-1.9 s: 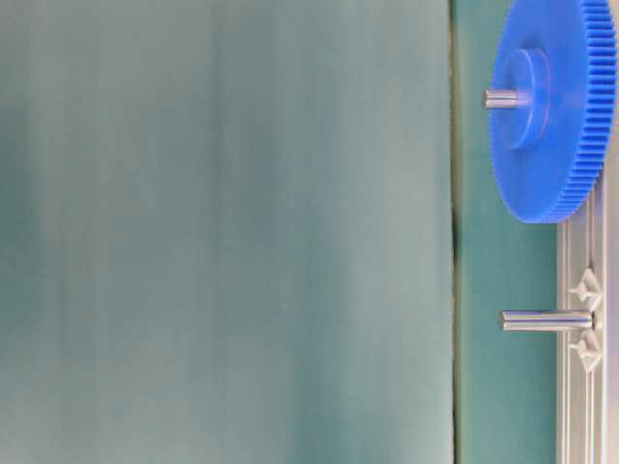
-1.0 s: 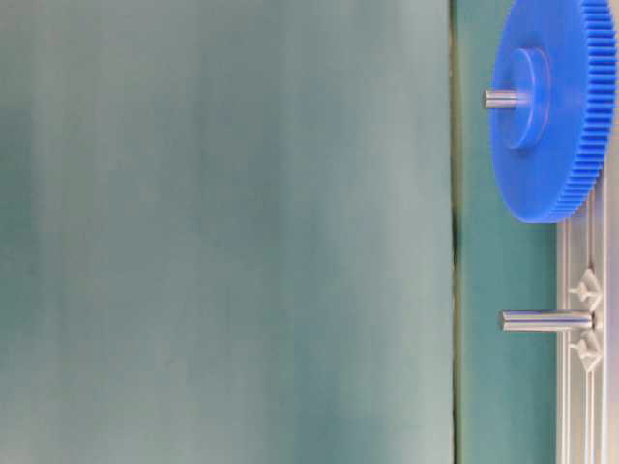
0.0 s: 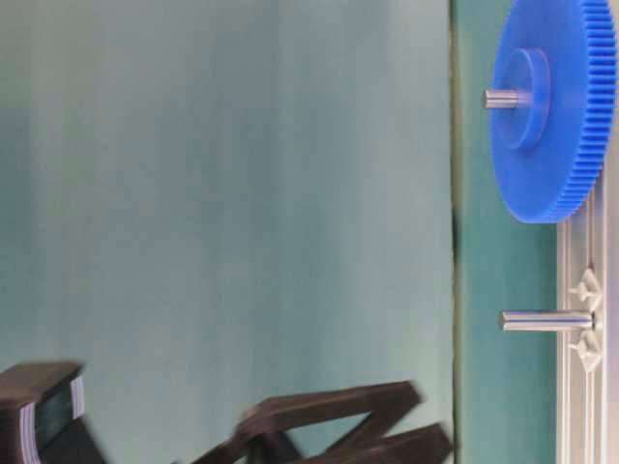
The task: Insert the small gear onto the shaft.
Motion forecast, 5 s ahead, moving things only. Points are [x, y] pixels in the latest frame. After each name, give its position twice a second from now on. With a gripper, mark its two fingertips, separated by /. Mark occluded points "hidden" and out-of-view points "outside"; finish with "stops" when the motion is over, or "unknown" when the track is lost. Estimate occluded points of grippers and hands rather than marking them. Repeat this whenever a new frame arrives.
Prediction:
black robot gripper: [417, 392]/[447, 438] [517, 362]/[573, 398] outside outside outside outside outside outside outside outside [382, 321]/[404, 336]

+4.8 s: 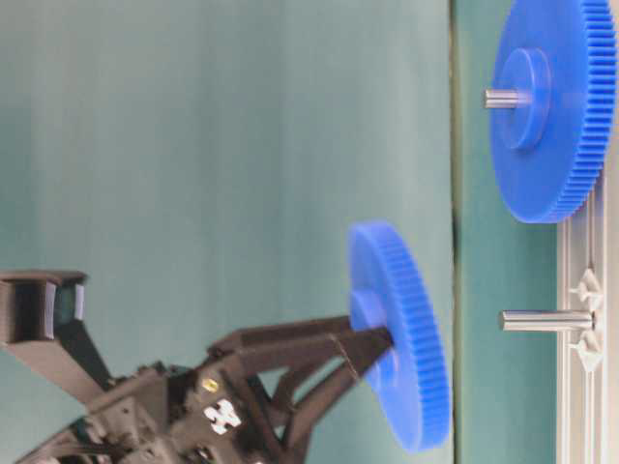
small blue gear: [399, 335] [436, 331] [473, 326] [503, 323] [502, 323] [502, 324] [557, 322] [570, 322] stops
black robot gripper: [369, 324]/[390, 338] [403, 318]/[428, 331] [437, 311]/[467, 325] [464, 307]/[497, 319] [462, 307]/[493, 320] [461, 308]/[489, 322] [446, 296]/[481, 307] [404, 291]/[436, 302] [363, 312]/[387, 326] [333, 360]/[350, 385] [301, 418]/[311, 435]

